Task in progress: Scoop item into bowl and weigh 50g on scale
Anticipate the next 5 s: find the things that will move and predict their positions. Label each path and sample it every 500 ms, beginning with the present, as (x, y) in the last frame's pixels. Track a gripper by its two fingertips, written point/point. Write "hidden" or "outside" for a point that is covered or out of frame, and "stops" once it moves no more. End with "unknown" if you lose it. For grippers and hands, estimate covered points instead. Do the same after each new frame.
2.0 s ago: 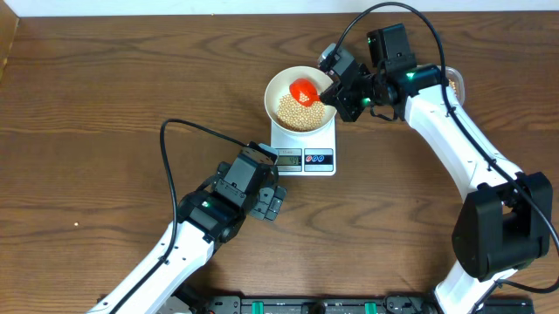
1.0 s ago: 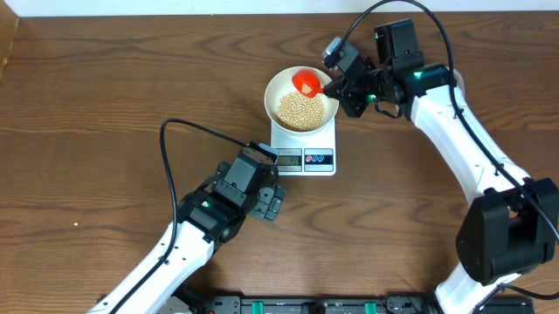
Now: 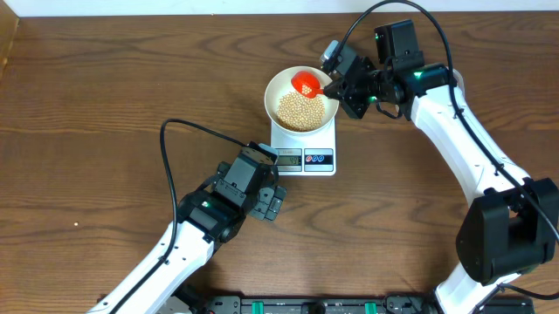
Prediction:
red plastic scoop: (312, 86) (312, 86) (312, 86) (313, 86) (311, 87) (310, 84) (322, 69) (339, 61) (364, 59) (400, 62) (436, 66)
robot's right gripper: (326, 92)/(326, 92) (326, 92)/(326, 92) (328, 91)/(328, 91) (327, 91)/(327, 91) (328, 91)/(328, 91) (323, 92)/(323, 92) (343, 74)/(343, 74) (358, 69)/(358, 69) (369, 65)/(369, 65) (441, 73)/(441, 73) (447, 81)/(447, 81)

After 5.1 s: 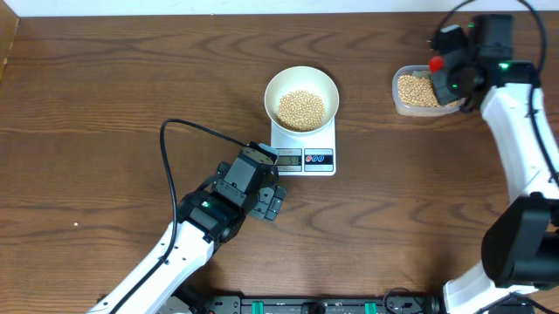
red plastic scoop: (443, 66) (410, 55) (367, 52) (303, 78) (305, 83) (304, 85) (304, 86) (304, 86) (303, 88) (302, 91) (297, 94)
robot's right gripper: (443, 79)/(443, 79) (438, 77)/(438, 77) (364, 58)/(364, 58) (317, 87)/(317, 87) (314, 92)/(314, 92) (313, 92)/(313, 92) (313, 90)/(313, 90) (314, 90)/(314, 90) (314, 92)/(314, 92) (311, 97)/(311, 97) (307, 101)/(307, 101)

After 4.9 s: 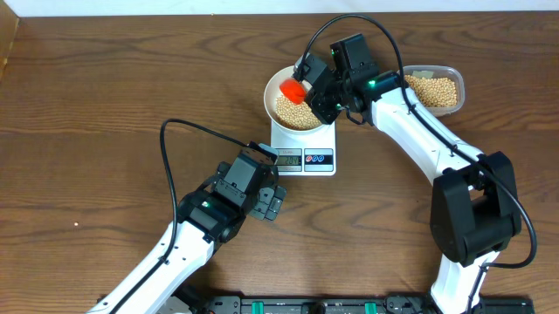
red plastic scoop: (299, 93) (293, 99) (303, 91) (307, 86) (299, 92) (296, 101) (291, 110) (302, 100) (305, 93) (328, 80) (364, 63)
robot's right gripper: (307, 100)/(307, 100) (302, 103)/(302, 103) (321, 90)/(321, 90) (321, 89)/(321, 89) (308, 98)/(308, 98) (304, 108)/(304, 108) (301, 116)/(301, 116) (314, 103)/(314, 103) (320, 96)/(320, 96) (321, 90)/(321, 90) (329, 82)/(329, 82)

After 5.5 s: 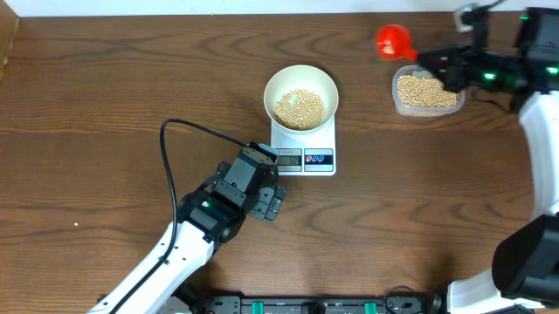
red plastic scoop: (401, 46) (425, 54) (449, 62) hidden (454, 67) (443, 84) (439, 97) (435, 101) stops
robot's right gripper: (419, 59)/(419, 59) (466, 75)/(466, 75) (461, 79)/(461, 79) (449, 78)/(449, 78) (462, 73)/(462, 73) (443, 86)/(443, 86) (431, 91)/(450, 108) (431, 101)/(460, 126) (425, 115)/(461, 124) (455, 142)/(508, 148) (453, 136)/(511, 135)

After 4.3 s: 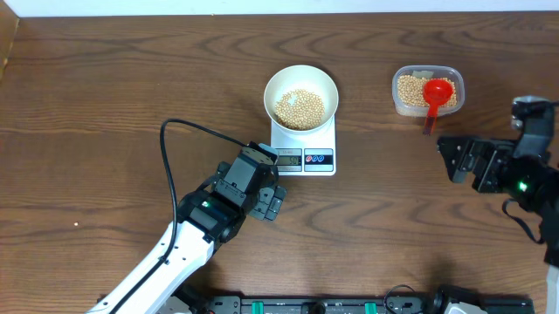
robot's left gripper: (236, 173)/(274, 191) (236, 173)/(274, 191) (236, 174)/(274, 191) (236, 174)/(274, 191) (236, 174)/(274, 192) (236, 174)/(274, 192) (235, 176)/(273, 194) (225, 167)/(266, 182) (136, 138)/(187, 132) (111, 160)/(161, 147) (132, 181)/(178, 172)
robot's right gripper: (437, 139)/(483, 142) (462, 143)/(519, 148) (433, 146)/(489, 139) (416, 173)/(467, 167) (412, 178)/(461, 171) stops

